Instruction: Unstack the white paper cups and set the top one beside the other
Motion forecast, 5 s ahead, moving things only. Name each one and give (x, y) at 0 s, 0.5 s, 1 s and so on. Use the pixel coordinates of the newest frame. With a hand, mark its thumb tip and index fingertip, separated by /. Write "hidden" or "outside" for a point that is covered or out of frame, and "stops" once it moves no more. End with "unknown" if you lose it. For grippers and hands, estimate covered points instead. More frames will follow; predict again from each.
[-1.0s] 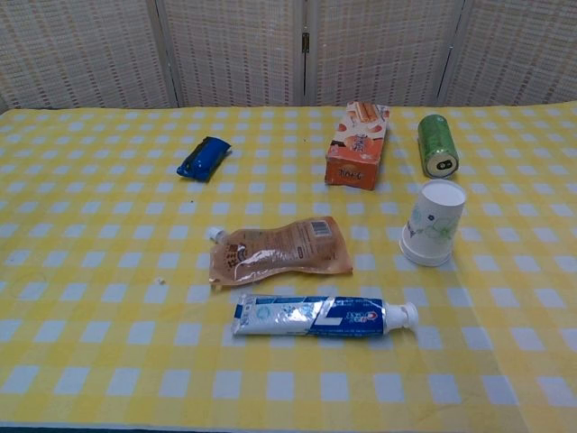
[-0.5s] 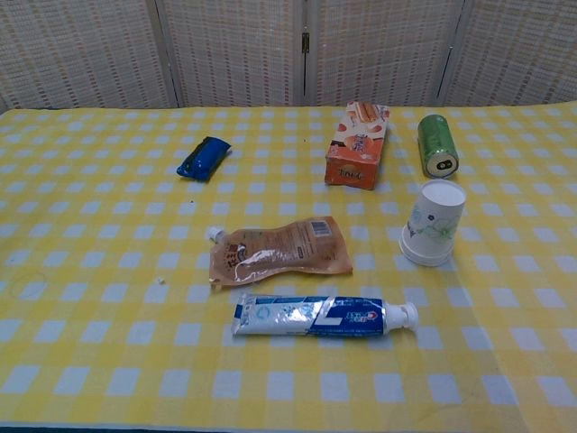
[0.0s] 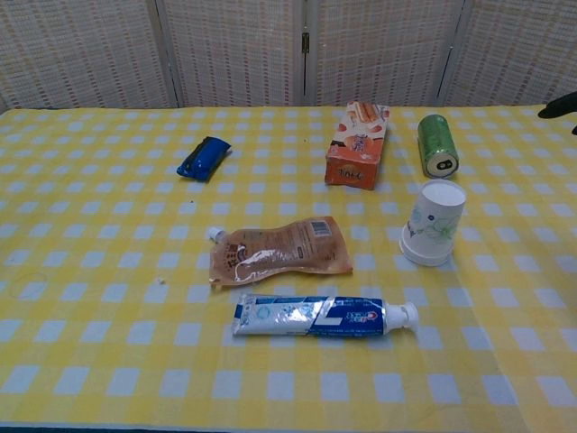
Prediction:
white paper cup with green floral print: (434, 221) (434, 221) (434, 221) (434, 221) (434, 221) (439, 204) (484, 167) (529, 166) (508, 216) (495, 220) (495, 226)
robot hand: (575, 198)/(539, 115) (508, 211)/(444, 136) (477, 214)/(428, 166) (463, 215)/(426, 180) (453, 210)/(425, 185) (459, 193)/(432, 169) (513, 155)/(481, 129) (565, 153)/(531, 128) (534, 209)/(506, 185) (519, 214)/(492, 189) (518, 219)/(493, 194)

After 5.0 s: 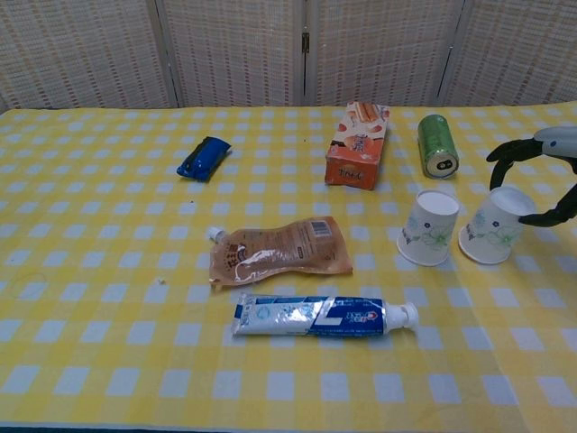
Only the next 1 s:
robot hand: (518, 219)/(493, 194) (522, 215)/(484, 167) outside

